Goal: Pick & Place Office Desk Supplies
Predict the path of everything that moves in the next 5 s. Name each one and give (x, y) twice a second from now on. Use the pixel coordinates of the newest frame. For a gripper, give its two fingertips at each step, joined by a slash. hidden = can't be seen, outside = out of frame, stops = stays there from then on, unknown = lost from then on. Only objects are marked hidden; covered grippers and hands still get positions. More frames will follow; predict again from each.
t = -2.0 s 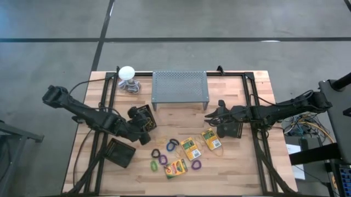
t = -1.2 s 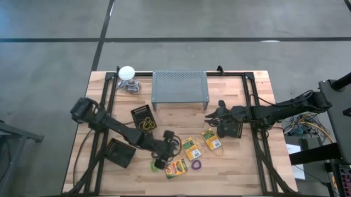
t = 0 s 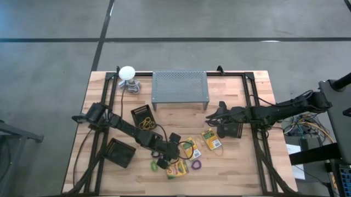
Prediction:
yellow rubber band: (172, 168) hidden hidden hidden (149, 117) (148, 117) hidden (146, 117) stops
robot's left gripper: (179, 152)/(176, 156) (177, 155)/(176, 156) (179, 149)/(179, 150) (166, 123)/(166, 123) (150, 114)/(150, 114) (145, 118)/(147, 120) (160, 124)/(162, 128) (158, 149)/(159, 153) (154, 149)/(155, 153) (154, 148)/(155, 151) (156, 147)/(156, 148)

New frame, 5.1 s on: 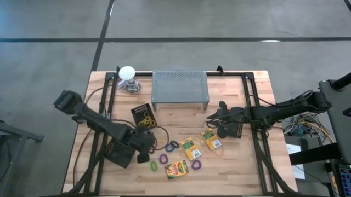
dark brown hair tie: (151, 150) hidden hidden hidden hidden hidden (117, 153) (117, 153) (117, 153) (117, 153) hidden
robot's left gripper: (151, 145)/(151, 146) (125, 151)/(125, 152) (116, 151)/(118, 153) (122, 150)/(125, 154) (153, 144)/(154, 149) (160, 151)/(161, 155) (164, 154)/(164, 158) (164, 153)/(164, 158) (163, 152)/(163, 156) (164, 150)/(164, 150) (132, 147)/(132, 147)

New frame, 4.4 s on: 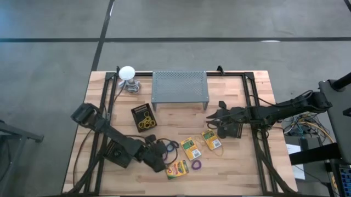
robot's left gripper: (164, 152)/(164, 153) (139, 145)/(140, 145) (120, 149)/(121, 149) (113, 148)/(118, 152) (146, 141)/(150, 145) (167, 148)/(169, 155) (163, 161)/(162, 167) (157, 162)/(154, 168) (157, 159)/(155, 165) (155, 161)/(155, 162) (146, 151)/(146, 151)

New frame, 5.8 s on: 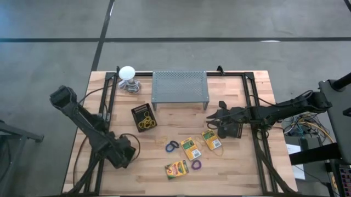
blue hair tie: (170, 147) (170, 147) (170, 147) (170, 147) (170, 147) hidden hidden hidden hidden (131, 152) hidden
robot's left gripper: (120, 152)/(120, 152) (115, 152)/(118, 155) (119, 152)/(123, 156) (147, 132)/(151, 137) (168, 140)/(170, 146) (172, 148)/(172, 155) (170, 149)/(172, 153) (173, 148)/(173, 148) (155, 148)/(155, 149) (127, 153)/(127, 154) (123, 152)/(125, 154)

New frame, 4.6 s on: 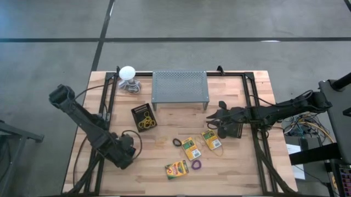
robot's left gripper: (125, 153)/(125, 154) (122, 152)/(125, 155) (141, 145)/(144, 149) (167, 136)/(169, 140) (177, 141)/(178, 146) (179, 142)/(180, 147) (178, 143)/(179, 148) (178, 145)/(178, 147) (170, 145)/(171, 146) (135, 160)/(135, 160) (126, 158)/(127, 159)

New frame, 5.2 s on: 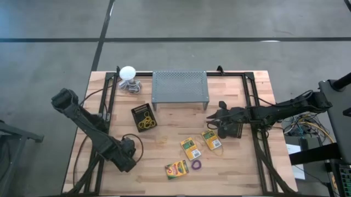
robot's left gripper: (124, 156)/(126, 159) (124, 154)/(127, 158) (159, 140)/(161, 145) (169, 134)/(172, 138) (168, 141)/(169, 146) (167, 141)/(168, 145) (164, 140)/(166, 145) (159, 145)/(159, 150) stops

